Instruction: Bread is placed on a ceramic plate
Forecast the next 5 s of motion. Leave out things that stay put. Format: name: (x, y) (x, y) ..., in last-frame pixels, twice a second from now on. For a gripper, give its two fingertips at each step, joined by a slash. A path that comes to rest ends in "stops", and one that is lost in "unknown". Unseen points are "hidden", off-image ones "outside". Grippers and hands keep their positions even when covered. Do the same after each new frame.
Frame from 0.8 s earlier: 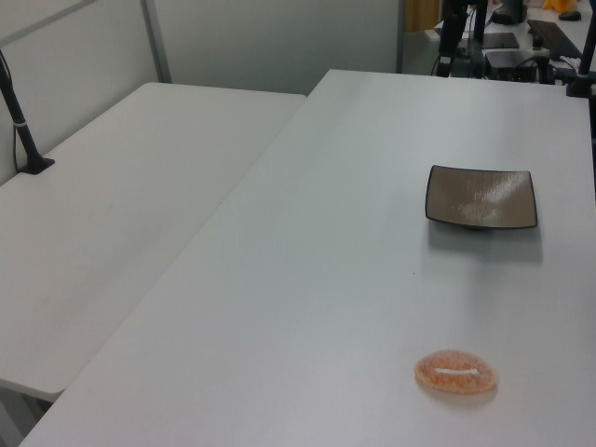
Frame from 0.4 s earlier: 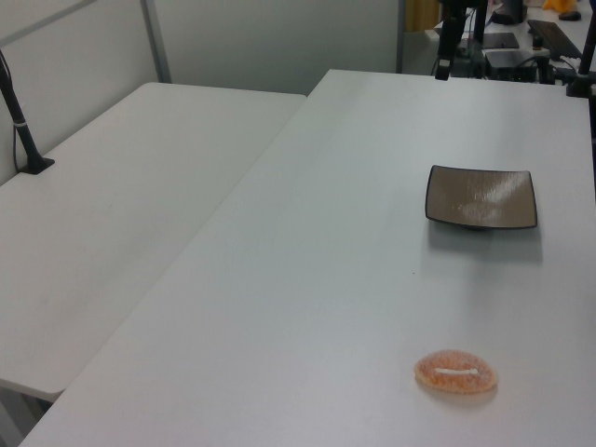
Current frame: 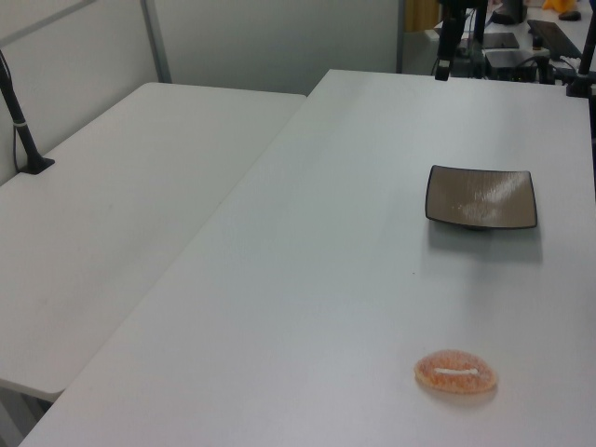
oval bread roll: (456, 372) (456, 372) (456, 372) (456, 372) (456, 372) (456, 372) (456, 372) (456, 372) (455, 372) (450, 353) (454, 274)
gripper: (448, 67)/(443, 82) (448, 73)/(444, 88) (439, 104)/(443, 123) (462, 171)/(472, 199) (459, 253)/(465, 291) (467, 311)/(473, 354) (463, 340)/(465, 383) (456, 356)/(457, 400) (455, 370)/(456, 399) (449, 373)/(449, 382) (453, 293)/(452, 302)

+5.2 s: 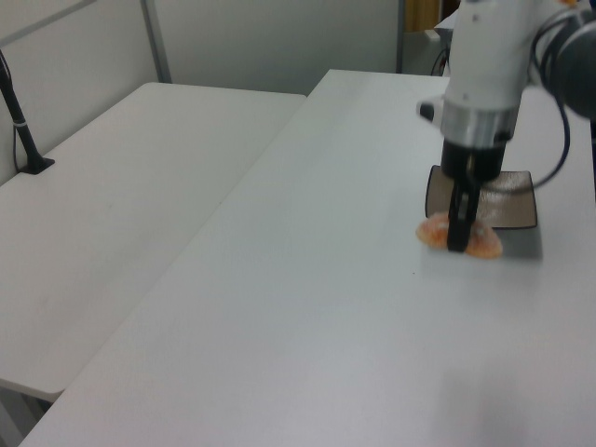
oval bread roll: (459, 235) (463, 154) (482, 108) (491, 95) (488, 139) (478, 171) (470, 191) (471, 201) stops
gripper: (457, 251)/(456, 259) (461, 167)/(459, 173) (484, 120)/(483, 126) (492, 110)/(490, 115) (492, 151)/(489, 158) (480, 180)/(478, 188) (473, 194)/(471, 208) (468, 180)/(465, 202) (464, 103)/(461, 122) (474, 53)/(463, 68) (466, 45)/(453, 56)

